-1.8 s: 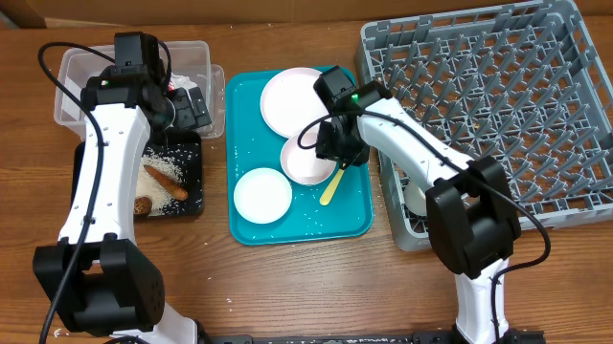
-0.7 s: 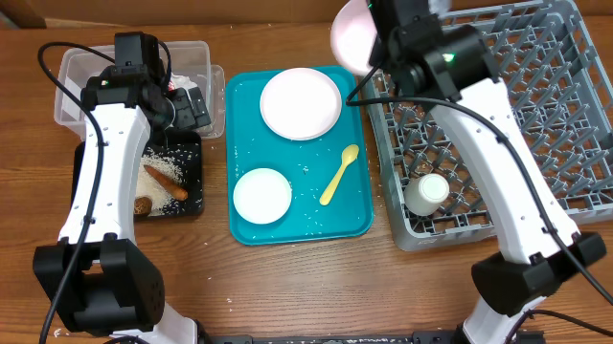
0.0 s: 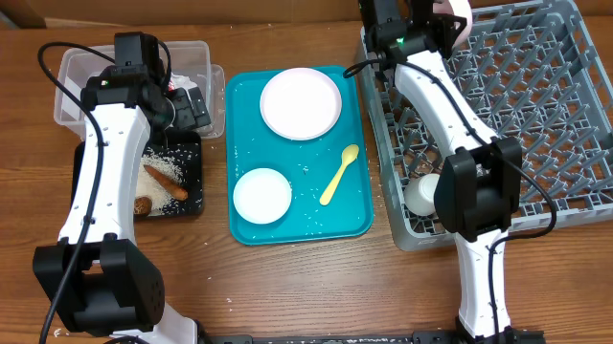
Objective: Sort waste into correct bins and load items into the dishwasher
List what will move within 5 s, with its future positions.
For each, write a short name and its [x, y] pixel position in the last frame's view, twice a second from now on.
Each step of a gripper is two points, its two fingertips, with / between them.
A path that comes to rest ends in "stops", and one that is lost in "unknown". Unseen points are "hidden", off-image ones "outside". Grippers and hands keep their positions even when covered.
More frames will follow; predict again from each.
pink bowl: [450, 20] [447, 27] [445, 32] [443, 32] [425, 34] [432, 33] [431, 32] [430, 32] [430, 32] [431, 33] [446, 25]
robot's right gripper: [467, 27]/[467, 27] [463, 41]/[463, 41] [461, 40]/[461, 40] [465, 47]/[467, 47] [442, 47]/[445, 46] [444, 46]/[444, 46] [398, 65]/[432, 61] outside/[514, 8] [442, 44]/[455, 58] [448, 53]/[450, 55] [460, 53]/[460, 53]

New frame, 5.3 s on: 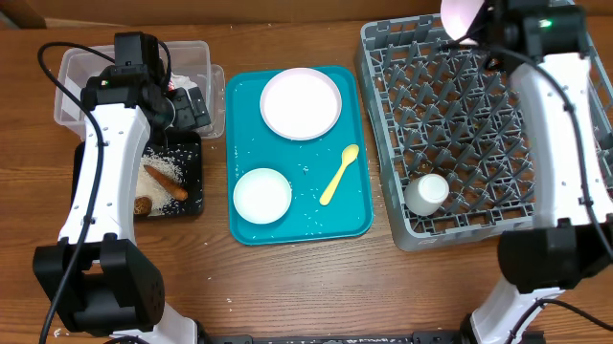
pink bowl: [469, 13] [433, 26] [423, 51] [414, 75] hidden [399, 96] stops
white bowl: [262, 196] [262, 196] [262, 196] [262, 196] [262, 196] [262, 196] [268, 189] [280, 179] [356, 117] [476, 34] [515, 15]
robot's right gripper: [506, 31]/[506, 31] [455, 47]/[456, 47] [445, 67]/[445, 67] [429, 92]/[429, 92] [384, 96]/[406, 92] [303, 133]/[339, 130] [290, 185]/[304, 185] [308, 185]/[309, 185] [409, 125]/[409, 125] [534, 50]/[535, 50] [528, 31]/[528, 32]

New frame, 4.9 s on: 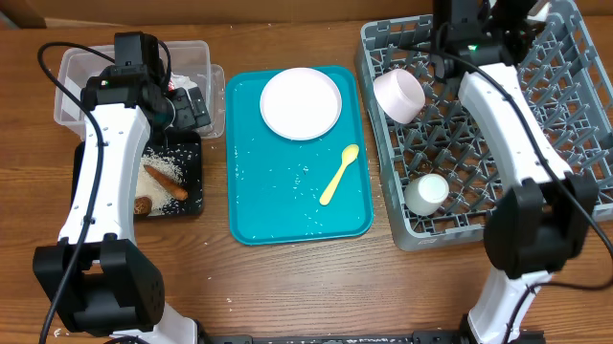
white bowl: [524, 11] [492, 31] [481, 46] [466, 55] [440, 64] hidden [434, 70] [434, 70] [434, 70] [434, 70] hidden
pink plate: [301, 103] [301, 103] [301, 103] [301, 103] [301, 103] [301, 103] [301, 103] [296, 109] [292, 117] [299, 118] [395, 36]
robot's right gripper: [539, 30]/[539, 30] [506, 52]/[506, 52] [497, 66]/[497, 66] [469, 80]/[481, 80] [439, 82]/[469, 79] [385, 77]/[424, 76] [319, 116]/[336, 119] [325, 128]/[339, 133] [334, 135]/[334, 135] [344, 114]/[344, 114] [460, 49]/[461, 49]

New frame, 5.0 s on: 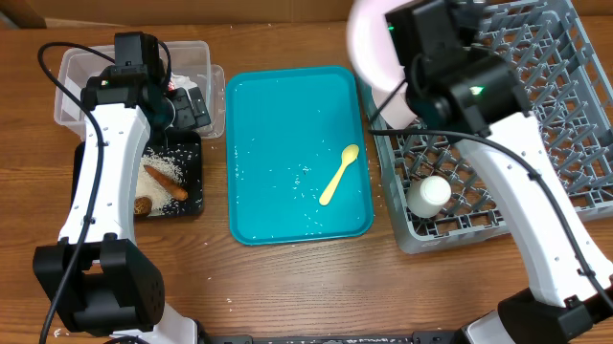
pink plate: [395, 36] [533, 27] [530, 45] [520, 58] [518, 62] [517, 68] [510, 81] [507, 87] stops
robot's right gripper: [460, 49]/[461, 49] [561, 80]/[562, 80] [564, 84]/[564, 85] [571, 75]/[571, 75] [566, 75]/[566, 75] [547, 71]/[560, 73] [497, 70]/[551, 75] [332, 96]/[383, 93] [322, 147]/[355, 158] [336, 156]/[360, 166] [342, 152]/[343, 153]

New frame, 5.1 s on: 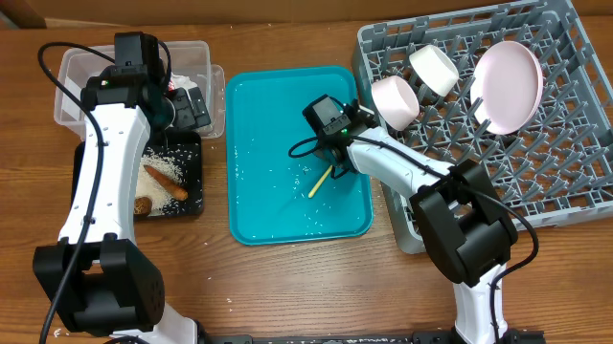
yellow spoon: [329, 170] [372, 159] [462, 140] [476, 166] [481, 173] stops
robot's left gripper: [155, 132]/[201, 116] [155, 132]/[201, 116] [155, 132]/[201, 116] [155, 132]/[201, 116] [155, 132]/[201, 116] [155, 133]/[201, 116] [155, 133]/[201, 116] [155, 133]/[201, 116] [155, 133]/[201, 116] [149, 128]/[196, 112] [129, 139]/[183, 125]
robot's right gripper: [340, 152]/[342, 153] [349, 131]/[351, 131] [507, 129]/[508, 130] [504, 135]/[520, 157] [493, 120]/[543, 152] [536, 213]/[598, 242] [501, 175]/[555, 187] [463, 188]/[508, 194] stops

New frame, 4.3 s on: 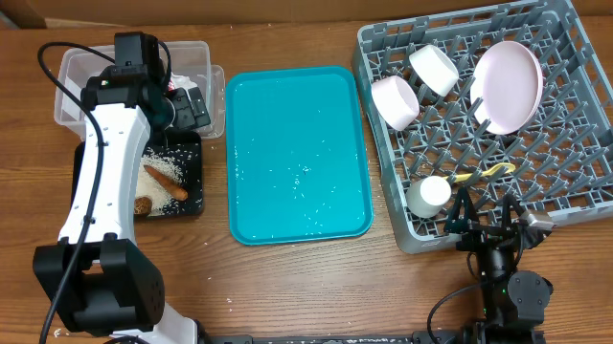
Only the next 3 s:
robot's left gripper: [155, 133]/[201, 116] [116, 91]/[173, 73] [143, 186]/[194, 175] [156, 208]/[204, 198] stops

